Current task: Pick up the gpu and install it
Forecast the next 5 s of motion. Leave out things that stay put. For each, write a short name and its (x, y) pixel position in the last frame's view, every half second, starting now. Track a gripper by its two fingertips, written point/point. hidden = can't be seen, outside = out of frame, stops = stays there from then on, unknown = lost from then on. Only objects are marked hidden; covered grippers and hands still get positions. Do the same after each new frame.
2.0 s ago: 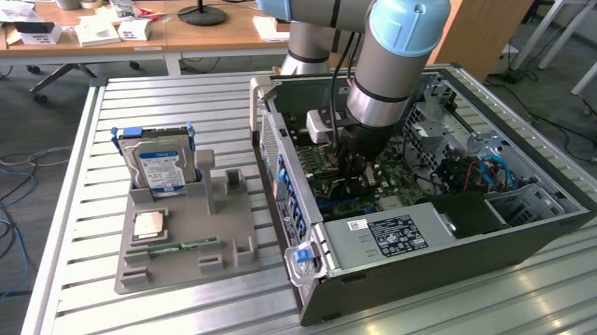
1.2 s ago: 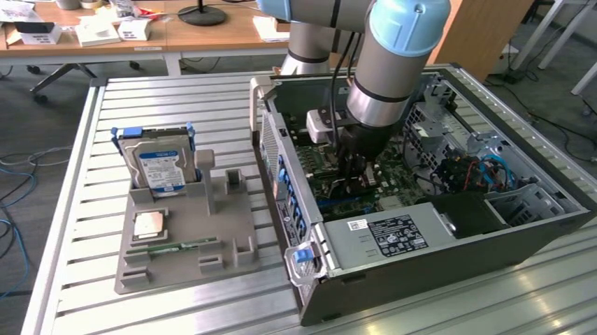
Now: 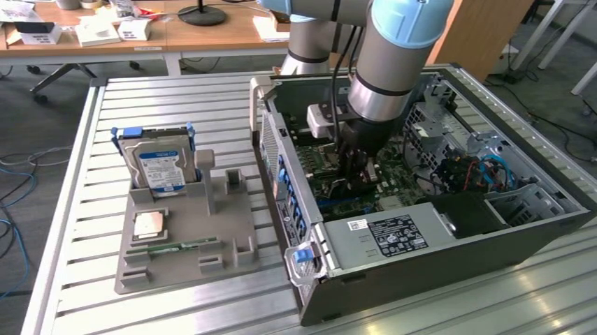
robot gripper: (351, 189)/(346, 177) (350, 188)/(345, 176) (350, 188)/(345, 176) (350, 187)/(345, 175) (349, 187)/(344, 175) (349, 187)/(344, 175) (349, 186)/(344, 174) (350, 185)/(345, 173) (350, 182)/(346, 170) (351, 179)/(346, 167) (352, 176)/(347, 163)

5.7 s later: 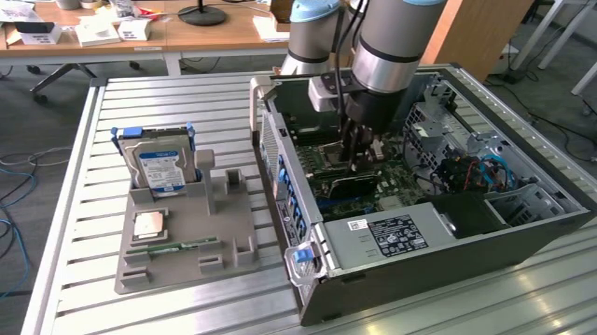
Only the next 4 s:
robot gripper: (354, 171)/(348, 159) (355, 167)/(349, 155) (356, 163)/(351, 151) (357, 160)/(352, 148) (358, 159)/(352, 147) (358, 159)/(352, 147) (357, 158)/(352, 149) stops

